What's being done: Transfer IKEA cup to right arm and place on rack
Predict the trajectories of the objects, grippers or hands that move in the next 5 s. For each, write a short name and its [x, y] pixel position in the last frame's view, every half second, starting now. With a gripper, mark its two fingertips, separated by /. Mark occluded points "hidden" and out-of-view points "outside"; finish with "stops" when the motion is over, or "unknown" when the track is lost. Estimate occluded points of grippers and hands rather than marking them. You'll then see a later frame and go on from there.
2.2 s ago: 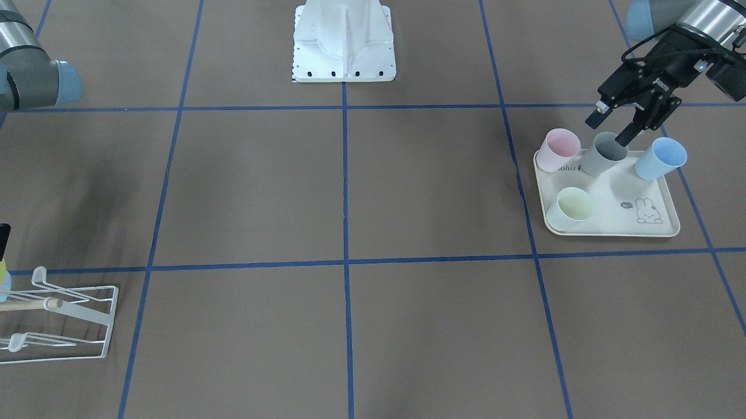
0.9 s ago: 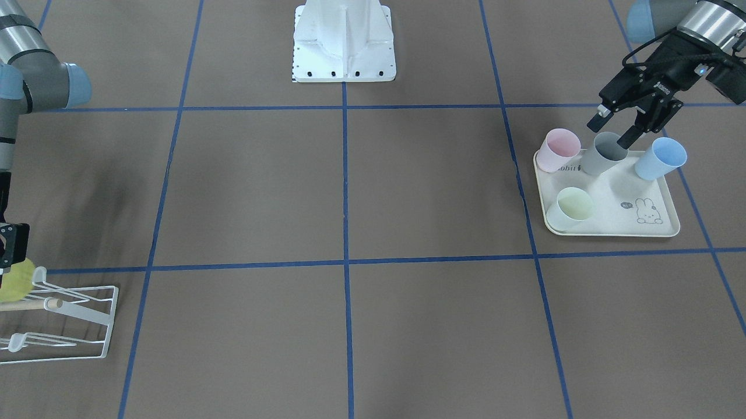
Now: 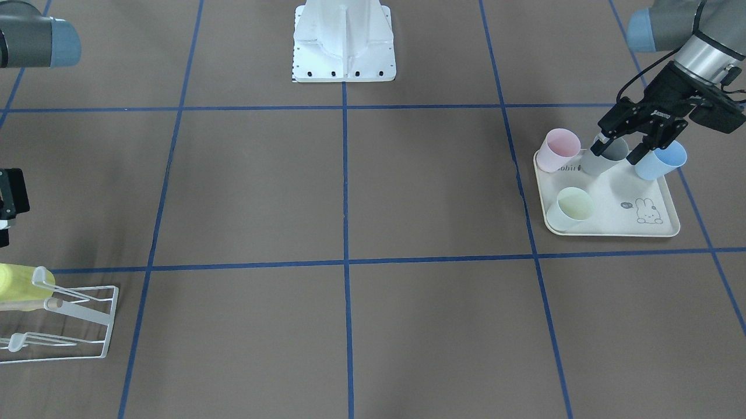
white cup: [571, 207] [571, 207] [571, 207] [571, 205] [571, 204] [574, 208] [582, 224] [586, 238] [512, 223] [455, 192] [409, 152]
robot's left gripper: [629, 162]/[595, 153] [634, 184]/[595, 178] [632, 204]/[594, 200] [613, 203]/[578, 198] [599, 204]/[578, 201] [595, 201]/[594, 201] [633, 205]/[632, 205] [602, 223]/[602, 223] [509, 215]/[509, 215] [469, 167]/[469, 167] [423, 102]/[424, 102]
robot's right gripper: outside [12, 217]/outside [40, 201]/outside [58, 192]/outside [67, 189]/[6, 204] [73, 186]/[13, 202] [109, 173]/[58, 194] [196, 152]/[158, 176] [258, 120]/[239, 154] [276, 79]/[269, 122] [289, 68]/[285, 111]

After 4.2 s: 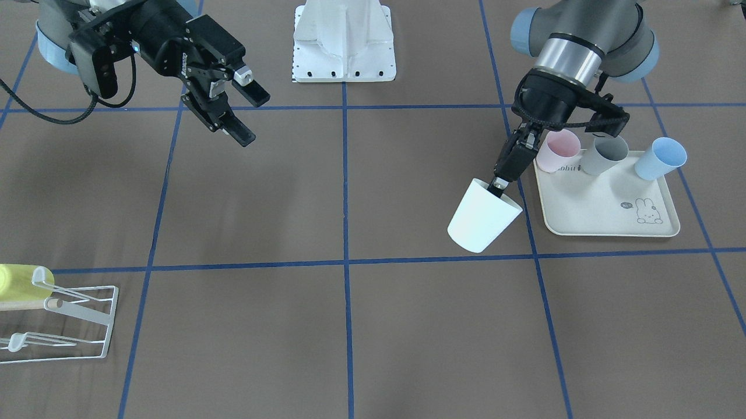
white cup: [483, 216] [437, 176] [391, 136] [348, 99] [333, 92] [324, 85] [318, 81] [313, 77] [308, 73] [293, 79] [277, 87]
robot's left gripper: [490, 202]/[490, 202] [455, 140]/[456, 140] [393, 93]/[393, 93] [347, 96]/[348, 96] [334, 89]/[335, 89] [324, 82]/[324, 82] [320, 79]/[320, 79] [317, 74]/[317, 74] [311, 70]/[311, 70] [309, 69]/[309, 69] [301, 61]/[315, 60]
robot's right gripper: [266, 104]/[253, 142] [282, 70]/[278, 113] [294, 71]/[289, 112] [303, 73]/[297, 112] [307, 75]/[300, 113] [311, 75]/[304, 113] [313, 73]/[306, 112] [313, 73]/[306, 112] [314, 74]/[307, 112] [317, 80]/[311, 111] [315, 89]/[309, 117]

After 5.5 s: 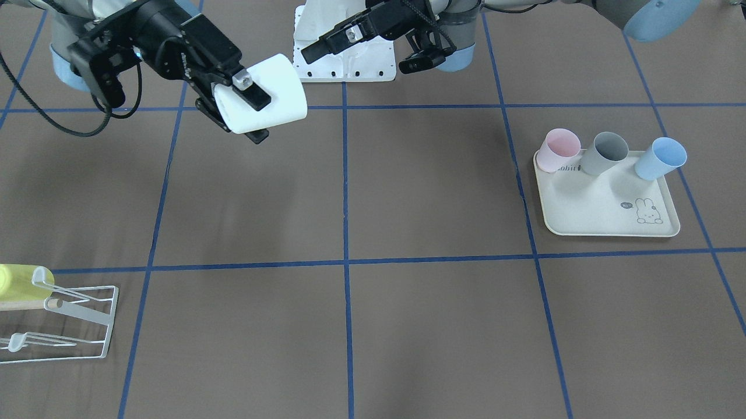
white cup: [261, 94] [141, 164] [41, 223] [1, 249] [11, 256] [20, 264] [23, 268] [23, 272] [34, 275] [47, 279] [55, 281]
robot's left gripper: [306, 58]/[330, 48] [351, 73]/[370, 49] [438, 112]/[451, 91] [547, 139]/[544, 121] [640, 138]/[622, 121] [679, 130]/[653, 115] [683, 127]/[657, 113] [687, 125]/[659, 112] stops
robot's right gripper: [265, 109]/[264, 140] [146, 171]/[147, 200] [5, 256]/outside outside outside [7, 286]/outside [11, 294]/outside [16, 296]/outside [30, 295]/outside [40, 295]/outside [52, 290]/outside

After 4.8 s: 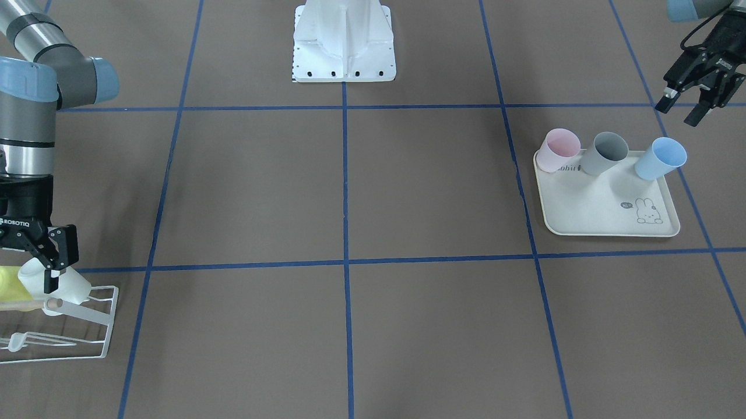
robot's left gripper: [689, 124]/[661, 112] [694, 122]/[663, 110] [712, 112]/[673, 105] [719, 132]/[675, 126] [717, 157]/[676, 149] [715, 158]/[677, 150] [713, 162]/[677, 155] [702, 163]/[681, 159] [698, 163]/[680, 159] [687, 162]/[671, 158] [678, 160]/[673, 158]
robot's right gripper: [47, 293]/outside [54, 279]/outside [57, 244]/outside [103, 202]/[43, 211] [147, 175]/[92, 192] [176, 156]/[124, 178] [189, 149]/[138, 172] stops

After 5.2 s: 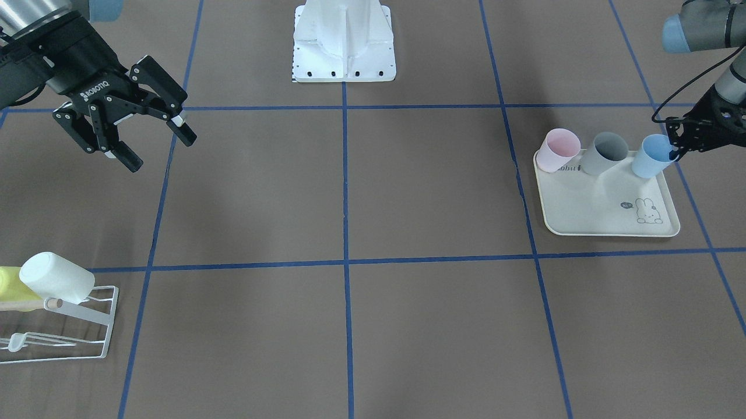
light blue cup: [655, 156] [710, 165] [704, 175] [686, 184] [668, 194] [593, 169] [514, 142] [438, 116] [399, 118] [366, 116] [344, 106]
robot's left gripper: [675, 157]/[674, 156] [730, 158]/[727, 158] outside outside [678, 186]/[679, 186] [567, 158]/[568, 157] [477, 130]/[478, 130] [424, 112]/[426, 112] [380, 114]/[382, 114] [359, 110]/[360, 110] [339, 102]/[340, 102]
robot's right gripper: [192, 145]/[142, 168] [194, 143]/[144, 167] [205, 151]/[157, 175] [219, 164]/[188, 190] [252, 133]/[237, 167] [291, 104]/[284, 144] [306, 96]/[300, 136] [313, 95]/[306, 135] [326, 98]/[316, 137] [329, 102]/[316, 141] [330, 105]/[316, 144]

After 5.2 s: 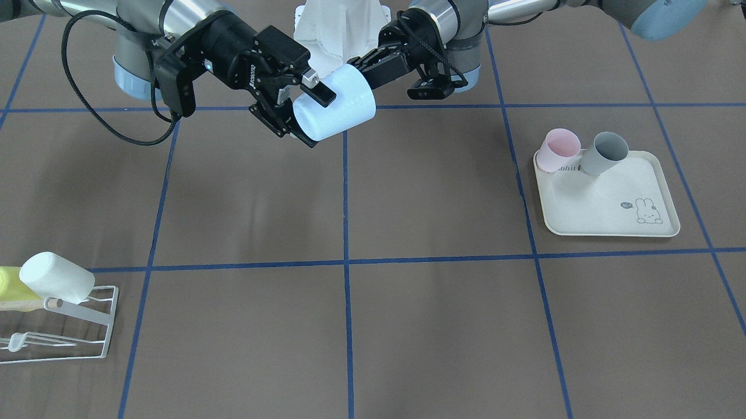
light blue cup: [335, 102] [330, 100] [327, 99] [325, 100] [327, 99] [292, 110] [197, 143] [102, 176] [51, 193] hidden hidden
robot's left gripper: [333, 99]/[334, 99] [324, 94]/[325, 94] [323, 95]/[324, 95] [323, 96]/[324, 96] [323, 94]/[325, 94] [317, 89]/[340, 81] [325, 75]/[354, 60] [381, 63]/[409, 39] [444, 87]/[459, 58] [504, 106]/[502, 83] [559, 125]/[542, 109]
robot's right gripper: [334, 105]/[320, 144] [342, 103]/[327, 142] [344, 97]/[330, 137] [344, 98]/[330, 137] [345, 111]/[334, 140] [339, 113]/[328, 142] [291, 130]/[284, 161] [129, 189]/[130, 215] outside outside outside

